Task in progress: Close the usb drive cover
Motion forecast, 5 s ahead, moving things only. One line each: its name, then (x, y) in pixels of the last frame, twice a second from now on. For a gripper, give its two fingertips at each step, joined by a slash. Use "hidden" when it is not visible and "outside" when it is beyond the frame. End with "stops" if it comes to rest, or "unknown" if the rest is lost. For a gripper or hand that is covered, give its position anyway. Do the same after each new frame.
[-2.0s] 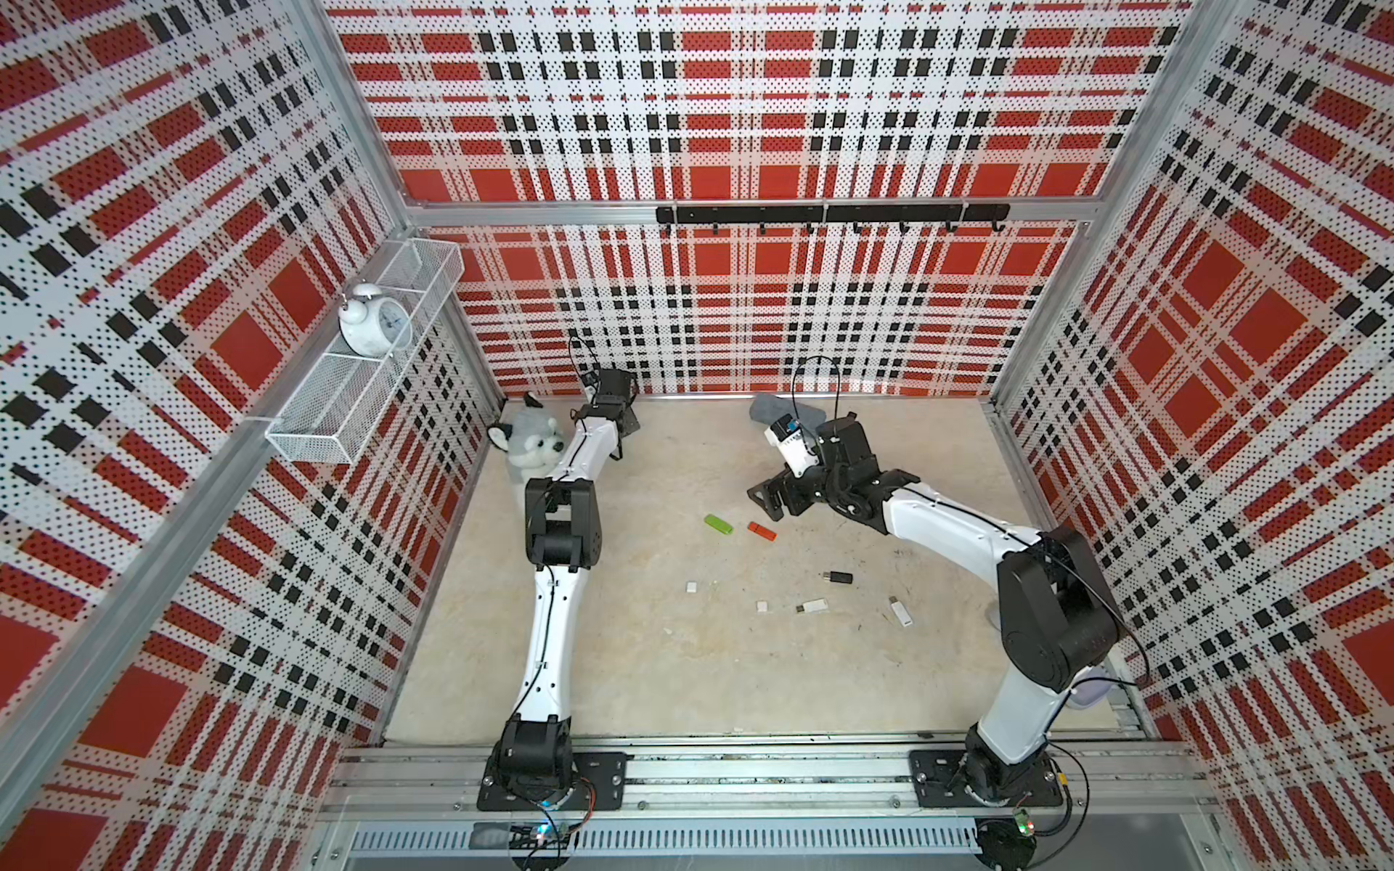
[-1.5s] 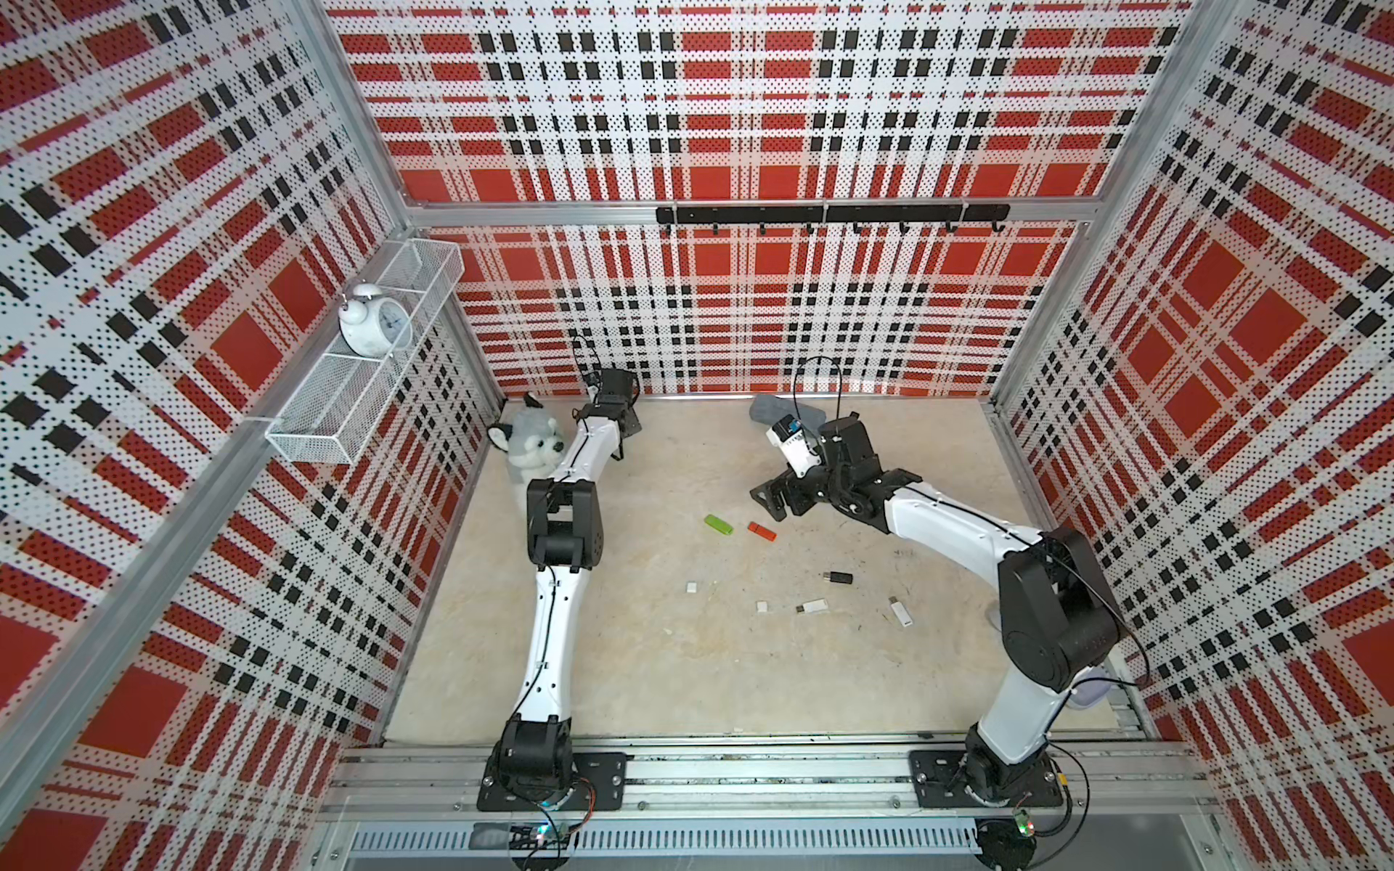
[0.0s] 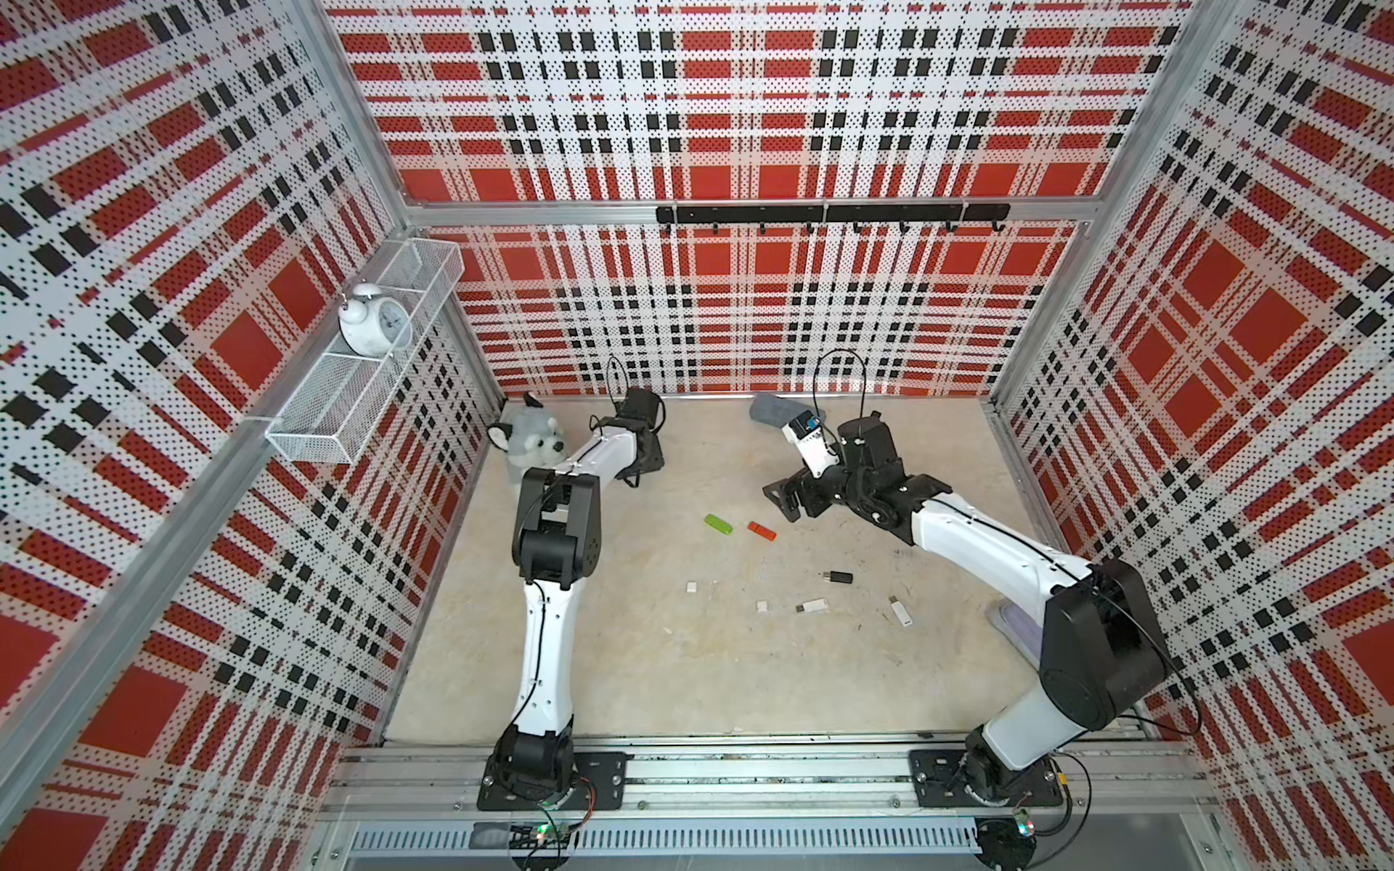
robot's left gripper: (625, 466)/(646, 461) (605, 445)/(627, 438) (623, 442)/(643, 438) (632, 443)/(644, 441) (635, 445)/(644, 444) (637, 450)/(647, 450) (647, 471)/(664, 469) (631, 499)/(652, 494) (577, 535)/(604, 521) (552, 540)/(588, 518) (557, 544)/(593, 522)
robot's right gripper: (768, 489)/(806, 462) (764, 485)/(802, 458) (762, 490)/(800, 463) (763, 492)/(801, 466) (763, 493)/(801, 466) (764, 493)/(801, 467) (771, 501)/(809, 477) (756, 612)/(772, 580) (719, 725)/(712, 686) (702, 763)/(689, 730) (690, 765)/(678, 736)

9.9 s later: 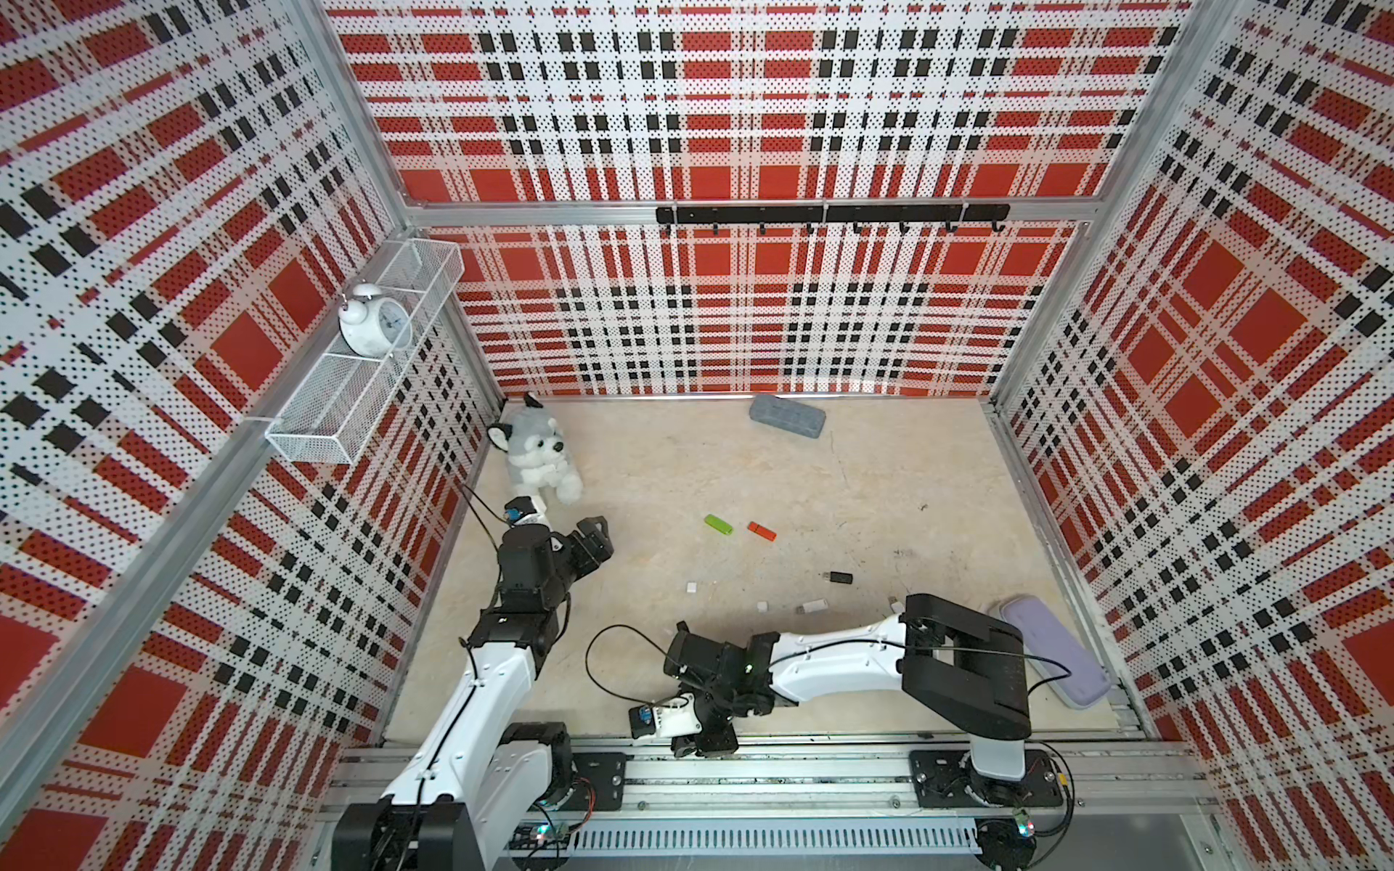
black USB cap: (682, 753) (705, 693) (728, 672) (749, 647) (760, 640) (760, 640) (760, 640) (760, 640) (760, 640) (752, 611) (756, 536)
robot's left gripper: (565, 544)/(603, 521) (565, 541)/(603, 519) (591, 536)/(629, 519) (647, 546)/(686, 534) (655, 548)/(694, 536) (650, 544)/(690, 533) (609, 550)/(647, 531) (606, 548)/(643, 529) (606, 548)/(644, 530) (626, 537)/(661, 528) (711, 493)/(731, 501)
robot's right gripper: (679, 750)/(677, 743) (696, 696)/(695, 690) (730, 677)/(732, 674) (751, 646)/(757, 643) (764, 643)/(776, 641) (763, 621)/(775, 603) (766, 644)/(766, 622) (765, 650)/(762, 633) (760, 642)/(760, 637) (755, 613)/(755, 609) (774, 508)/(776, 504)

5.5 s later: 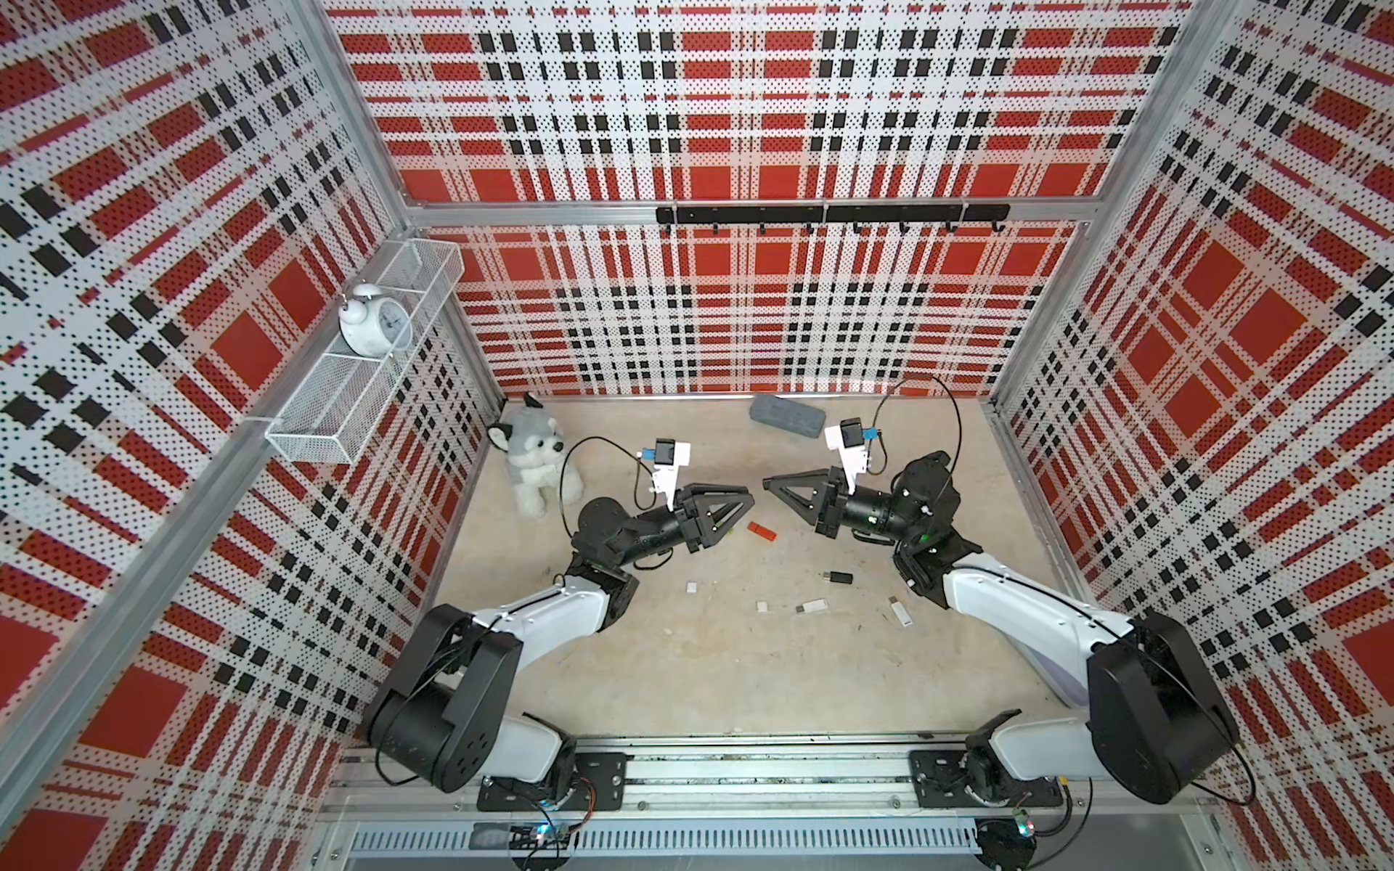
black USB cap: (764, 481) (764, 481) (764, 481) (766, 481) (767, 481) (754, 490) (750, 514) stops
robot's left gripper: (746, 490)/(752, 500) (760, 480)/(764, 487) (762, 481)/(764, 485) (764, 479)/(765, 481) (765, 481)/(765, 483) (748, 485)/(749, 487) (740, 510)/(743, 512) (756, 519)/(759, 521) stops
robot's right gripper: (772, 483)/(773, 481) (771, 483)/(772, 481) (769, 484)/(770, 482) (769, 485)/(770, 482) (769, 484)/(770, 481) (781, 491)/(788, 482) (788, 541)/(800, 523) (766, 549)/(775, 523) (761, 535)/(768, 514) stops

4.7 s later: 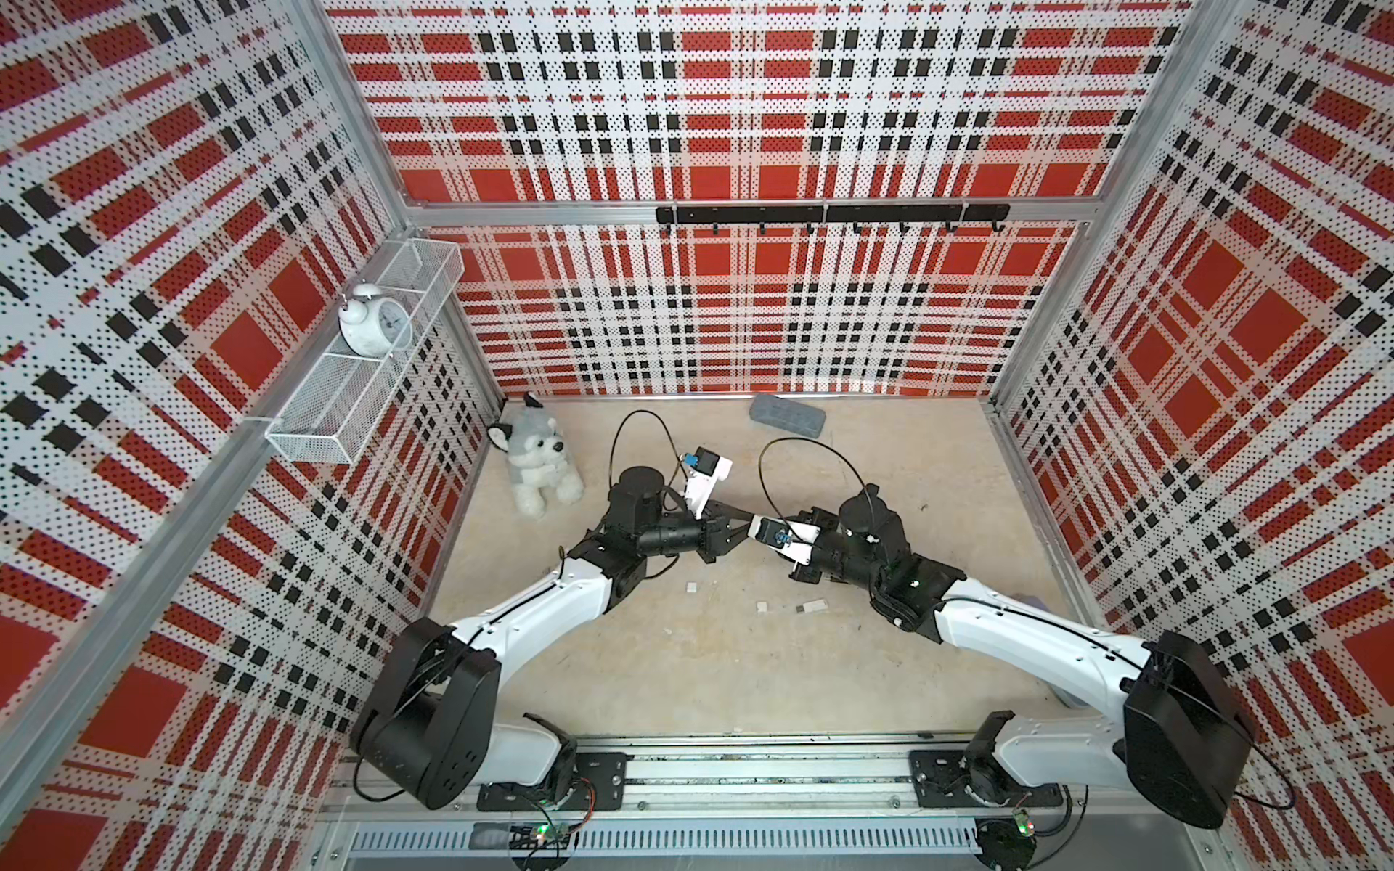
black USB cap: (754, 518) (754, 518) (745, 511) (727, 499) (717, 497) (719, 499) (720, 498) (723, 496) (749, 501) (769, 505) (768, 503)
black USB drive: hidden hidden hidden (839, 577) (839, 577) (839, 577) (835, 566) (828, 547) hidden hidden hidden
robot's left gripper: (761, 522)/(764, 524) (762, 524)/(765, 527) (749, 517)/(752, 519) (719, 494)/(723, 497) (712, 495)/(715, 498) (714, 498)/(717, 501) (714, 500)/(717, 502) (721, 497)/(724, 499) (759, 503)/(761, 505) stops
robot's right gripper: (761, 531)/(764, 522) (761, 530)/(764, 520) (789, 535)/(797, 519) (840, 587)/(849, 569) (838, 585)/(846, 566) (840, 590)/(847, 574) (839, 584)/(843, 576) (832, 552)/(836, 543) (806, 514)/(809, 503) (798, 517)/(801, 505) (790, 514)/(794, 502)

